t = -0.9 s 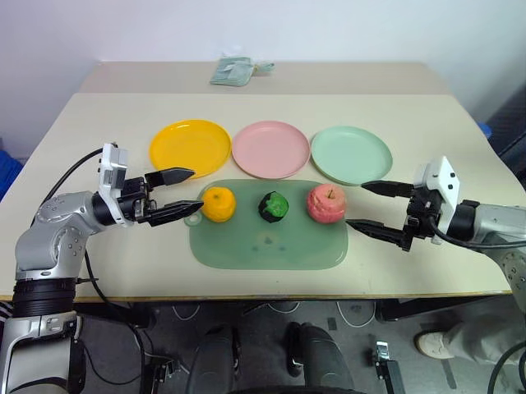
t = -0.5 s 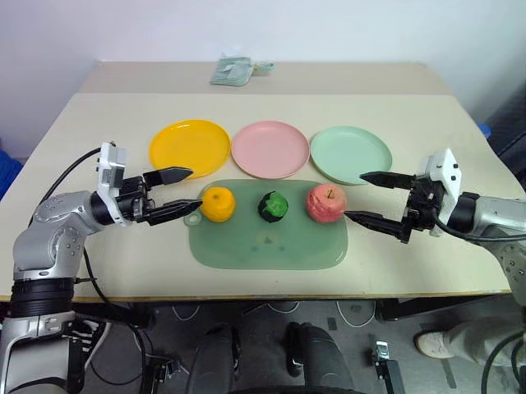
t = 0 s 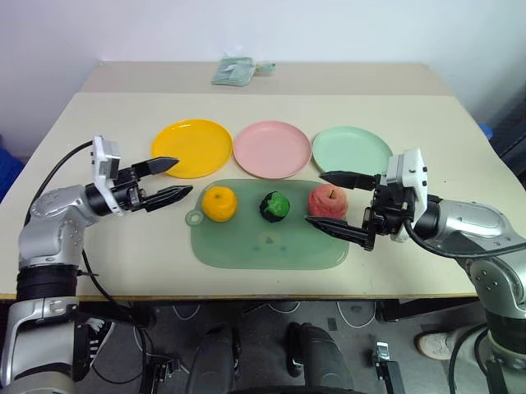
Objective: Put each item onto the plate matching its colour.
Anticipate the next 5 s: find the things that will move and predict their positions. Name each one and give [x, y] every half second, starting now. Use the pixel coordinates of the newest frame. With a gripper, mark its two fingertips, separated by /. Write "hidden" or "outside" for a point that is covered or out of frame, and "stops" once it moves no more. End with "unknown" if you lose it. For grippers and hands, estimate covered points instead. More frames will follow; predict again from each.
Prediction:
yellow-orange citrus fruit: [219, 204] [219, 204] [213, 190] [187, 135] [180, 142] [174, 149] [170, 154] stops
dark mangosteen with green top: [274, 207] [274, 207] [274, 207] [273, 207] [271, 207] [269, 207] [268, 207] [268, 207] [268, 207] [268, 207] [295, 153]
left gripper: [179, 160]/[193, 187] [210, 180]/[223, 206] [207, 173]/[224, 196] [179, 126]/[204, 142] [186, 143]/[204, 165] [193, 160]/[204, 187] [196, 174]/[202, 205] [186, 186]/[191, 218] [182, 186]/[187, 220] [184, 183]/[189, 217] [188, 159]/[202, 188]
right gripper: [319, 175]/[305, 218] [304, 174]/[288, 217] [306, 169]/[288, 211] [319, 144]/[294, 181] [310, 148]/[287, 186] [301, 152]/[280, 191] [291, 157]/[272, 197] [272, 167]/[253, 203] [267, 182]/[251, 215] [269, 189]/[253, 215] [296, 141]/[280, 157]

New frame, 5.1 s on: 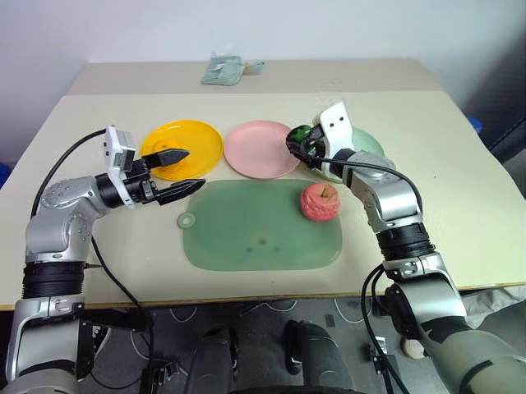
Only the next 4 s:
dark mangosteen with green top: [302, 140] hidden [355, 154] [355, 154] [355, 154] hidden hidden [355, 154] [355, 154]
pinkish-red apple: [321, 202] [321, 202] [321, 202] [321, 202] [316, 194] [295, 152] [287, 153] [279, 155] [276, 155]
left gripper: [189, 153]/[205, 181] [194, 156]/[210, 185] [199, 164]/[206, 196] [197, 170]/[202, 205] [195, 171]/[199, 205] [193, 168]/[199, 201] [187, 164]/[197, 197] [181, 161]/[195, 192] [181, 159]/[196, 190]
right gripper: [302, 129]/[287, 143] [319, 123]/[300, 140] [325, 147]/[304, 170] [326, 175]/[307, 200] [318, 173]/[299, 199] [302, 130]/[279, 154] [298, 127]/[274, 151] [295, 124]/[270, 147] [298, 129]/[275, 157]

